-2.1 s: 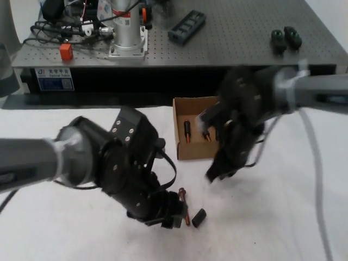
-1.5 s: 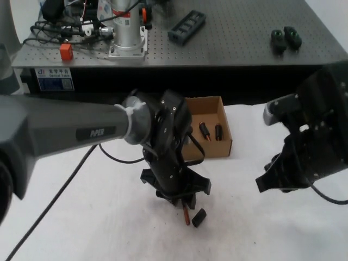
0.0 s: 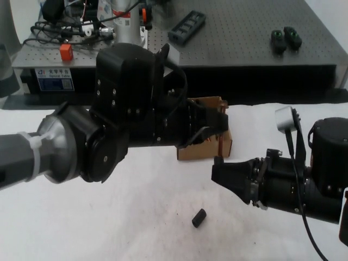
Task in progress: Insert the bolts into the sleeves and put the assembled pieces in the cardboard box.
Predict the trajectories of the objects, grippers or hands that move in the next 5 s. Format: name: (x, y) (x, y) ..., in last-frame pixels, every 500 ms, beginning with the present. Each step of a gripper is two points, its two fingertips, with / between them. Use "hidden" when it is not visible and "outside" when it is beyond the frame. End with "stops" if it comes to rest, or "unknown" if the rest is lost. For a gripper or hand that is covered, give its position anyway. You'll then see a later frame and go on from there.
copper bolt: (222, 129) (237, 123) (249, 118) hidden (211, 132) hidden hidden hidden (211, 132) stops
black sleeve: (219, 167) (235, 137) (249, 114) hidden (210, 130) hidden hidden hidden (210, 130) stops
left gripper: (227, 120)/(226, 126) (225, 126)/(229, 135) (224, 153)/(226, 164) (226, 230)/(209, 239) (216, 241)/(201, 248) (207, 229)/(194, 229) (204, 224)/(193, 220) (169, 216)/(161, 216) (134, 213)/(127, 217) (129, 220)/(122, 223) (127, 214)/(119, 219)
right gripper: (214, 169)/(213, 177) (230, 137)/(230, 145) (234, 106)/(237, 112) (208, 105)/(215, 108) (209, 101)/(221, 102) (236, 101)/(244, 110) (271, 196)/(282, 206) outside outside outside (235, 212)/(246, 218)

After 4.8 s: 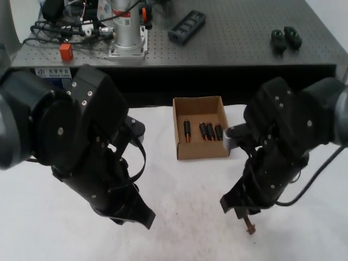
black sleeve: hidden hidden hidden hidden hidden hidden (175, 171) (216, 160) (214, 152) (212, 143) (206, 129)
copper bolt: (246, 218) (235, 226) (227, 222) (225, 211) (225, 210) (224, 209) (231, 122) (222, 86) (220, 95) (215, 116) (205, 139)
left gripper: (127, 219)/(119, 223) (128, 207)/(119, 212) (129, 200)/(120, 206) (129, 201)/(120, 207) (129, 202)/(120, 208) (129, 202)/(120, 208) (182, 176)/(179, 185) (224, 165)/(222, 176) (222, 155)/(220, 166) (220, 146)/(219, 156) (215, 131)/(212, 140)
right gripper: (240, 217)/(250, 214) (227, 205)/(239, 224) (224, 193)/(237, 213) (231, 191)/(242, 193) (228, 198)/(232, 203) (226, 206)/(221, 213) (228, 114)/(230, 121) (220, 77)/(219, 87) (219, 86)/(217, 96) (216, 101)/(215, 112) (226, 108)/(225, 120)

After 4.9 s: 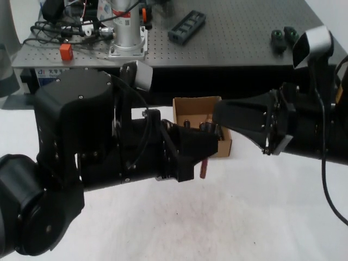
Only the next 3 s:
black sleeve: (208, 135) (197, 104) (198, 118) (195, 130) stops
copper bolt: (207, 147) (197, 108) (198, 121) (195, 132) stops
left gripper: (217, 138)/(216, 148) (203, 104)/(196, 108) (202, 119)/(194, 119) (197, 108)/(187, 108) (167, 93)/(153, 99) (120, 143)/(111, 153) (69, 227)/(72, 236)
right gripper: (216, 108)/(214, 119) (267, 112)/(269, 127) (280, 118)/(284, 135) (281, 130)/(282, 142) (295, 148)/(293, 161) (308, 170)/(305, 182) (313, 191)/(309, 202)

